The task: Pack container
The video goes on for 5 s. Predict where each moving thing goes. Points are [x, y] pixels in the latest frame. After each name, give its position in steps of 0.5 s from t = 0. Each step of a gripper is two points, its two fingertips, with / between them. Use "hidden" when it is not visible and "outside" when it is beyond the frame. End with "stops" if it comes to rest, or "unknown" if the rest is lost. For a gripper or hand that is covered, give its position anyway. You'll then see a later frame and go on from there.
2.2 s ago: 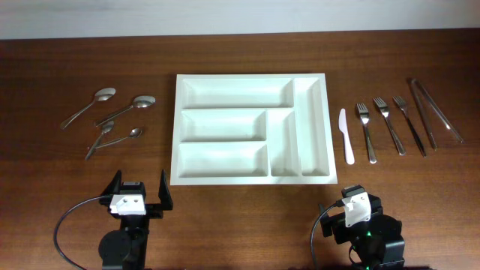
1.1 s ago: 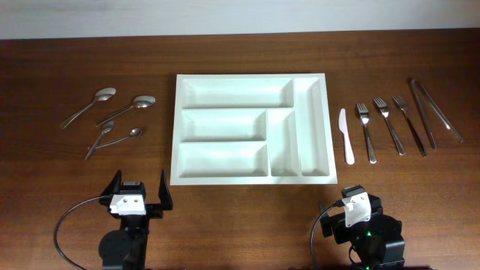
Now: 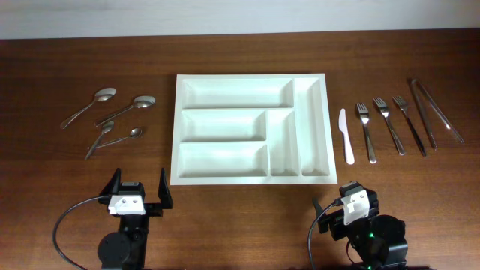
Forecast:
robot's left gripper: [120, 170]/[161, 169] [118, 166]/[160, 165] [107, 122]/[148, 123] [99, 86]/[139, 88] [94, 77]/[135, 80] [96, 84]/[137, 86] stops
robot's right gripper: [314, 199]/[349, 184] [313, 189]/[349, 173] [311, 133]/[349, 119] [356, 124]/[395, 130] [368, 118]/[404, 129] [366, 117]/[401, 124] [344, 122]/[378, 120] [340, 130]/[372, 128] [339, 137]/[365, 135] [340, 141]/[356, 140] [344, 141]/[353, 140]

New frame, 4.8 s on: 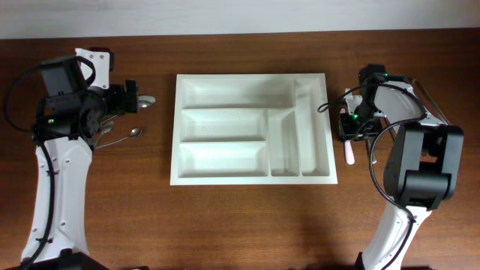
white plastic knife: [346, 137] [348, 137] [349, 137] [350, 126] [338, 108] [312, 98] [248, 124] [227, 138] [223, 148] [224, 157] [225, 166]
robot's right gripper: [343, 141]/[353, 140] [346, 141]/[351, 140] [347, 140]/[350, 140] [349, 131]/[351, 131] [351, 113]/[353, 113] [310, 97]/[312, 96] [243, 125]/[244, 123] [224, 139]/[225, 137] [226, 155]/[227, 152] [227, 170]/[230, 154] [238, 112]/[252, 92]

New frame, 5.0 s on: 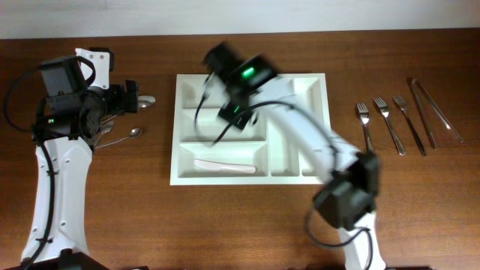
robot's right gripper: [238, 112]/[252, 92] [384, 74]/[412, 77] [364, 123]/[386, 126] [355, 115]/[375, 115] [352, 120]/[369, 119] [356, 121]/[366, 120] [360, 124]/[365, 124] [363, 113]/[370, 113] [361, 110]/[373, 110] [348, 111]/[366, 110] [352, 110]/[366, 109]

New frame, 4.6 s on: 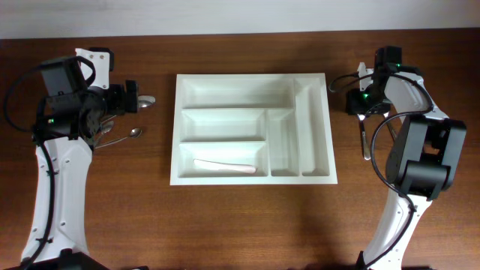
silver fork: [362, 129] [363, 129] [363, 129] [364, 129] [365, 127] [364, 119] [355, 113] [330, 106] [314, 106] [312, 110] [312, 118]
robot's right gripper: [348, 110]/[366, 109] [353, 110]/[366, 109] [356, 111]/[364, 110] [357, 113]/[364, 112] [360, 106]/[368, 106] [361, 95]/[368, 95] [356, 87]/[364, 87] [326, 82]/[333, 81] [305, 85]/[312, 84] [304, 89]/[311, 88] [307, 96]/[314, 95]

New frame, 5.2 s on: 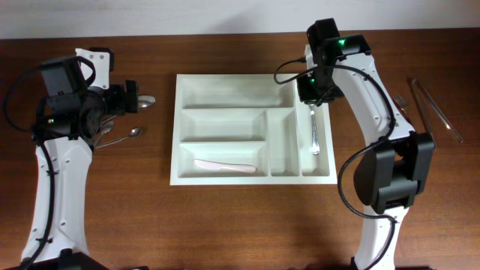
silver fork: [313, 121] [318, 126] [318, 130] [316, 133] [311, 136] [312, 139] stops
robot's right gripper: [307, 101]/[314, 100] [315, 105]/[322, 105] [315, 109]/[322, 109] [310, 112]/[316, 112] [304, 120]/[313, 119] [308, 109]/[325, 107] [389, 78]/[416, 81] [379, 101]/[403, 100] [374, 108]/[395, 106] [374, 109]/[391, 107] [377, 111]/[385, 110]

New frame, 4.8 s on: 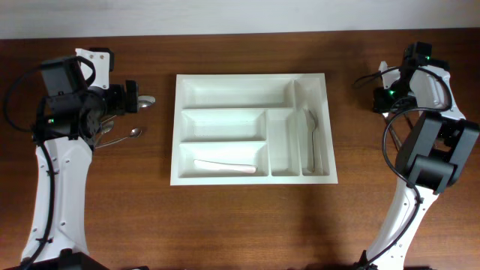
silver fork: [389, 125] [386, 128] [383, 131] [378, 120] [347, 104] [313, 109] [307, 118] [306, 126] stops
robot's right gripper: [376, 110]/[386, 109] [377, 111]/[384, 110] [377, 114]/[384, 114] [378, 95]/[384, 96] [336, 85]/[343, 85] [301, 90]/[307, 90] [303, 104]/[310, 104] [306, 100]/[321, 100] [400, 85]/[425, 88] [397, 95]/[419, 92] [392, 106]/[409, 103]

